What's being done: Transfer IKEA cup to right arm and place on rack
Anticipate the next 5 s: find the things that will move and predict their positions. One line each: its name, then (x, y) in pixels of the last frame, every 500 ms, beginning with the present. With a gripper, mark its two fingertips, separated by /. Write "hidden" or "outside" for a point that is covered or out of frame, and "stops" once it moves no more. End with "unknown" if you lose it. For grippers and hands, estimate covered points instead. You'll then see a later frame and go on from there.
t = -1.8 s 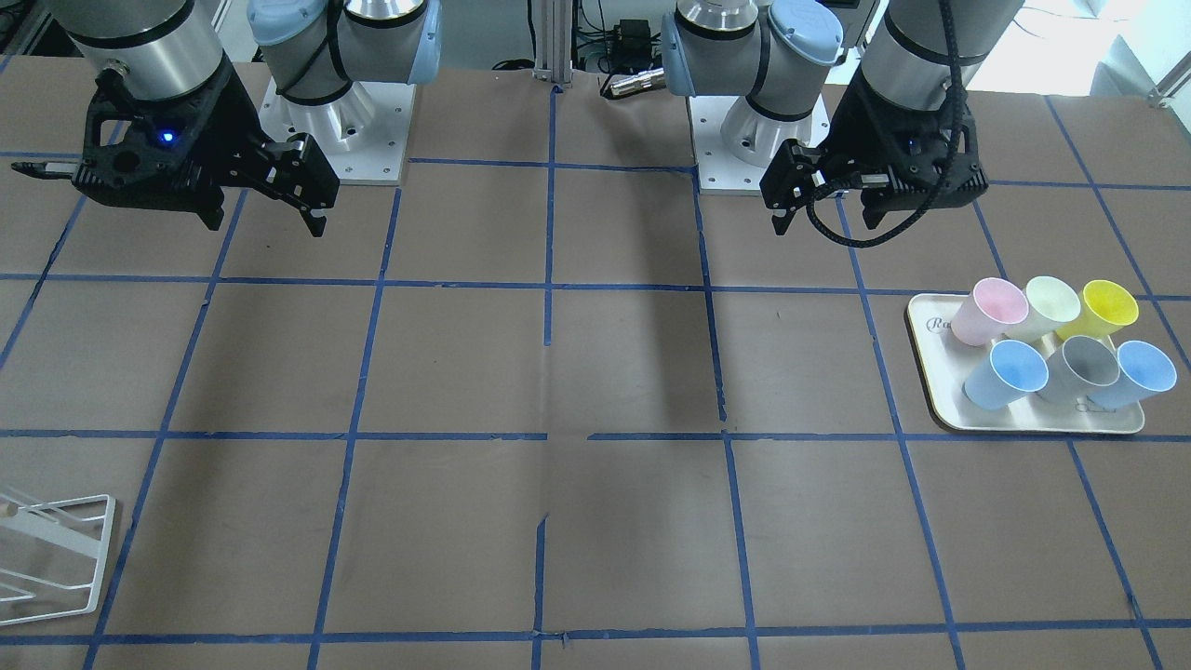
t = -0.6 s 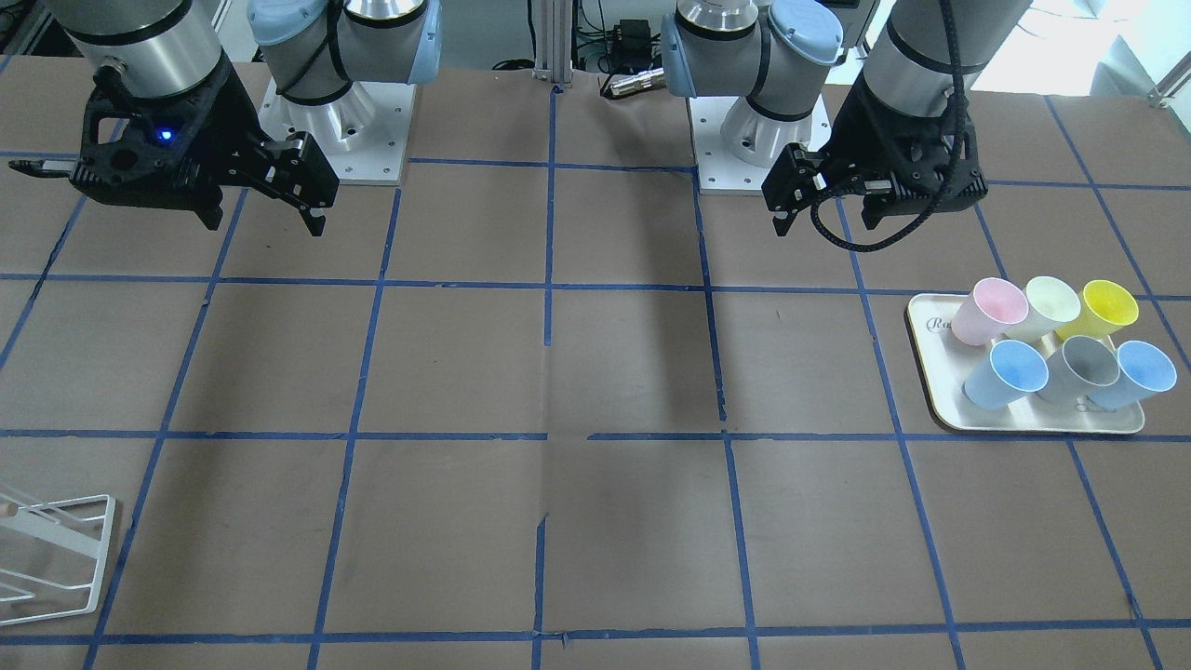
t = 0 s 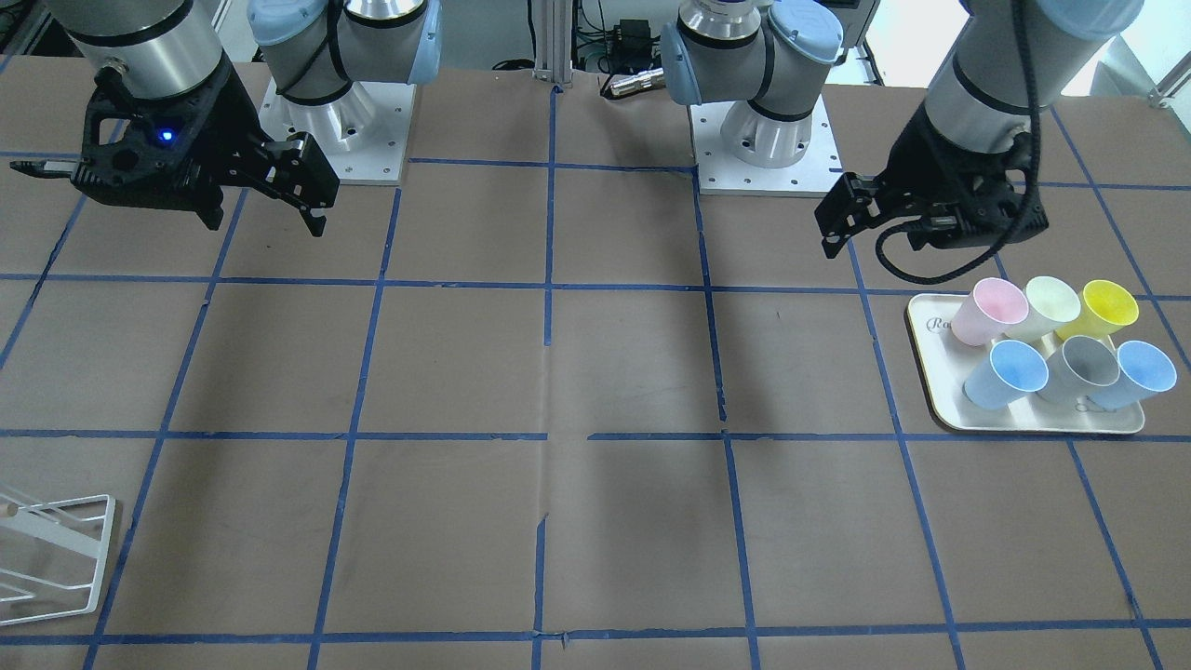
light blue cup: (1005, 374) (1005, 374) (1005, 374) (1005, 374) (1005, 374) (1005, 374) (1005, 374) (1006, 375) (1012, 377) (993, 359) (908, 349)
robot's left gripper: (906, 244)/(827, 251) (993, 271)/(916, 269) (1090, 313)/(1014, 298) (1120, 360)/(1047, 335) (1102, 387)/(1041, 361) (1077, 395)/(1028, 373) (1066, 394)/(1022, 373) (1040, 388)/(1024, 381) (1045, 385)/(1044, 385) (1053, 364)/(1051, 364) (951, 349)/(950, 349)
robot's right gripper: (315, 229)/(222, 222) (316, 229)/(223, 223) (316, 229)/(223, 223) (318, 229)/(226, 223) (329, 224)/(237, 221) (329, 222)/(238, 219) (327, 223)/(236, 219) (328, 221)/(237, 218) (328, 225)/(237, 223) (319, 217)/(223, 231) (320, 199)/(227, 236)

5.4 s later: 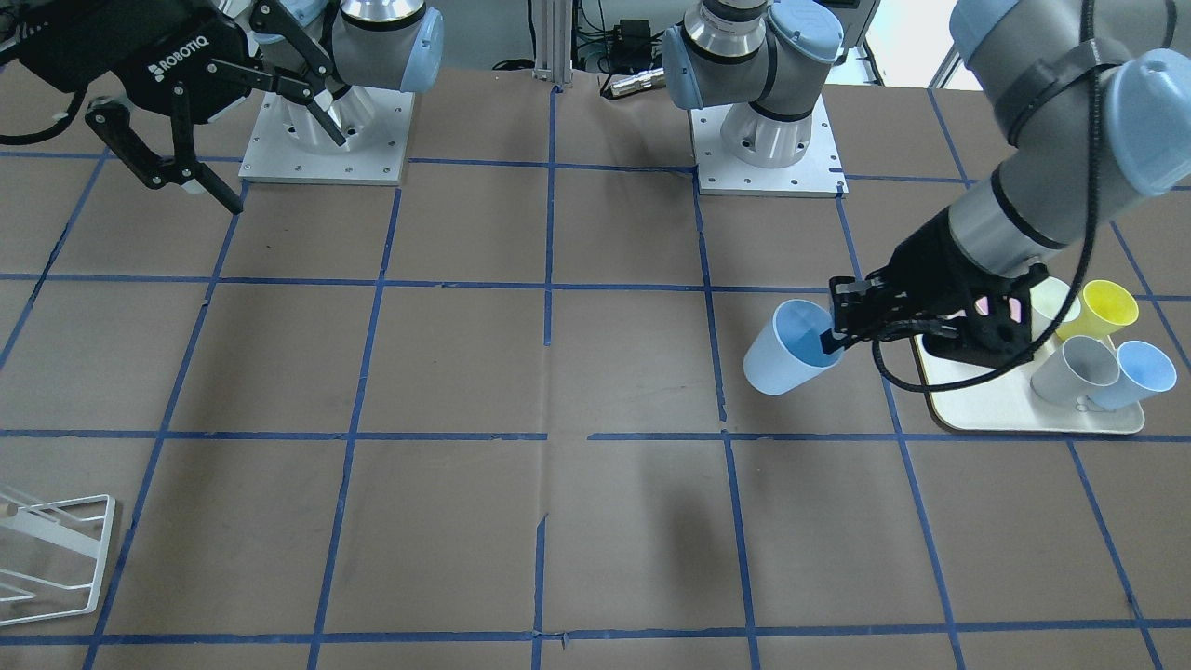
light blue cup: (791, 348) (657, 298) (560, 246) (538, 193) (526, 161) (519, 140) (514, 126) (512, 120) (509, 114) stops
robot's left gripper: (824, 346)/(822, 345) (663, 302)/(662, 302) (593, 266)/(592, 265) (570, 214)/(570, 212) (561, 183)/(561, 182) (555, 165)/(555, 163) (546, 152)/(545, 151) (544, 143)/(543, 141) stops
robot's right gripper: (338, 145)/(246, 207) (355, 101)/(277, 194) (343, 135)/(281, 240) (427, 124)/(385, 236) (452, 135)/(419, 244) (462, 99)/(440, 203) (464, 65)/(457, 159) (465, 57)/(465, 146) (468, 64)/(469, 150) (478, 69)/(481, 155) (482, 75)/(486, 160)

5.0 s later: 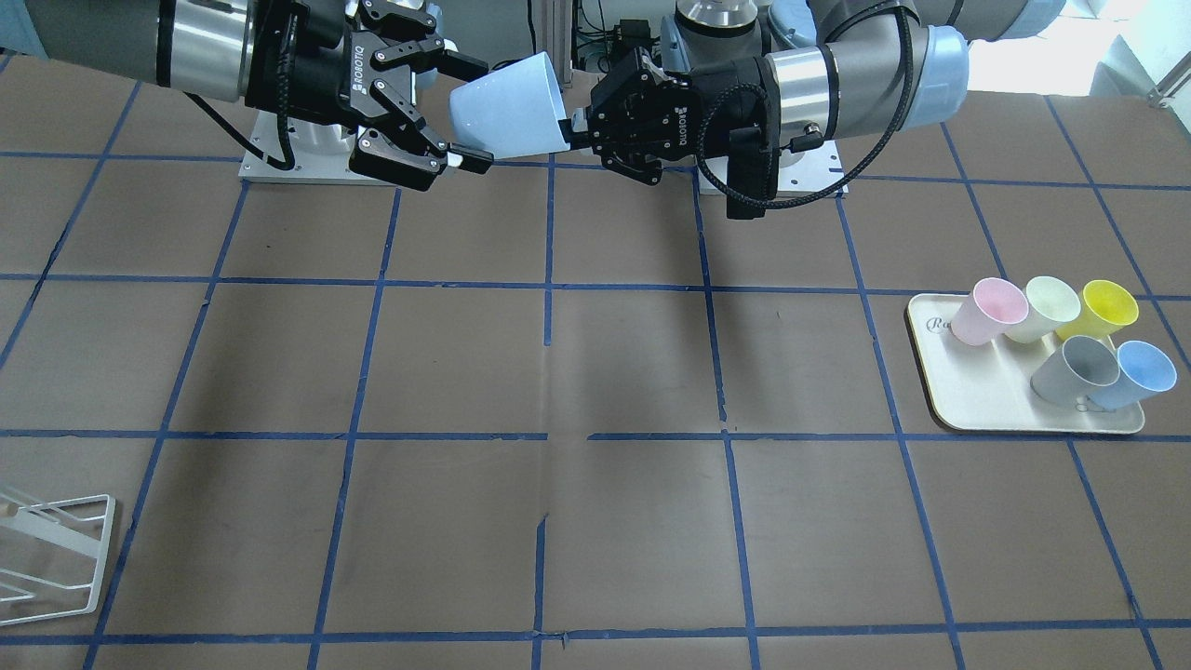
light blue cup: (508, 108) (510, 105) (505, 105) (484, 111) (463, 118) (312, 160) (153, 213) (95, 285) (38, 358) (2, 414) (1, 442)
robot's left gripper: (543, 139)/(543, 138) (543, 139)/(543, 137) (544, 140)/(541, 132) (564, 166)/(547, 106) (591, 187)/(568, 131) (665, 237)/(630, 203) (794, 275)/(736, 264) (887, 261)/(812, 265) (850, 239)/(769, 237) (845, 231)/(764, 228) (865, 240)/(787, 238)
robot's right gripper: (482, 75)/(486, 160) (495, 88)/(499, 150) (498, 85)/(503, 148) (496, 85)/(500, 146) (459, 95)/(462, 155) (293, 134)/(281, 193) (133, 181)/(109, 239) (4, 238)/outside outside outside outside

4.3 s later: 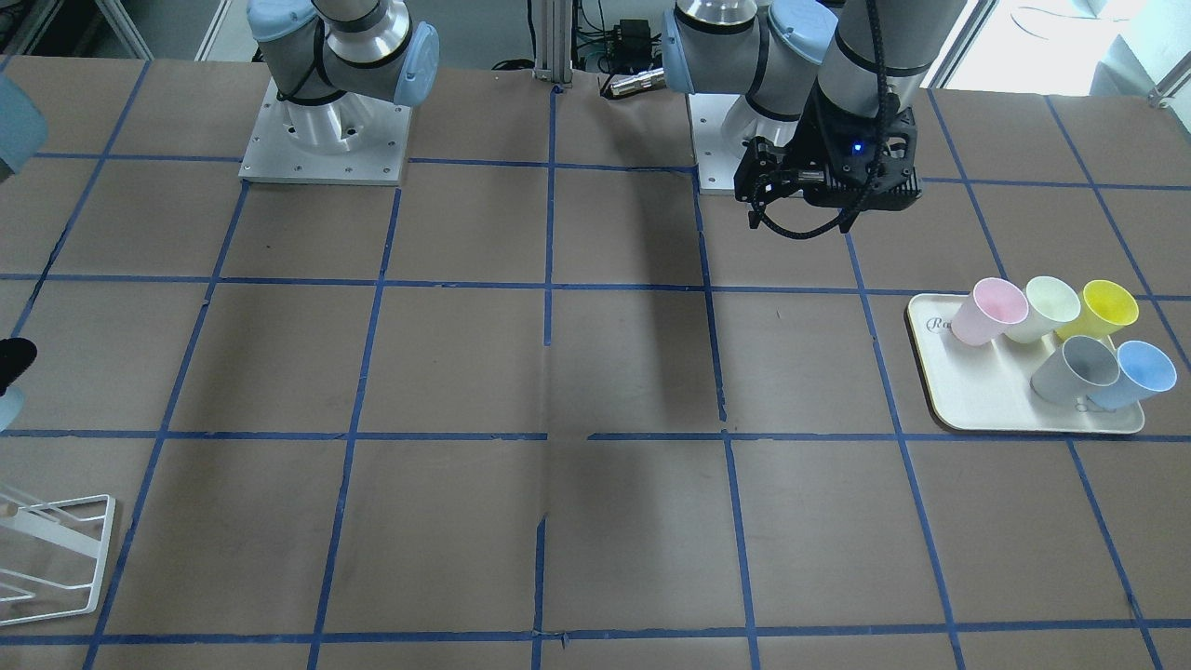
light blue cup: (2, 404) (1, 432) (0, 458) (7, 462) (14, 465) stops
robot's left gripper: (838, 228)/(757, 225) (864, 240)/(785, 238) (862, 239)/(784, 237) (840, 240)/(761, 234) (837, 235)/(757, 229) (838, 232)/(758, 226) (840, 227)/(759, 221) (844, 226)/(763, 220) (855, 226)/(773, 221) stops
robot's right gripper: outside outside outside outside outside outside (58, 340)/outside (252, 246)/(151, 287) (356, 271)/(262, 286) (332, 269)/(235, 273) (326, 245)/(231, 246)

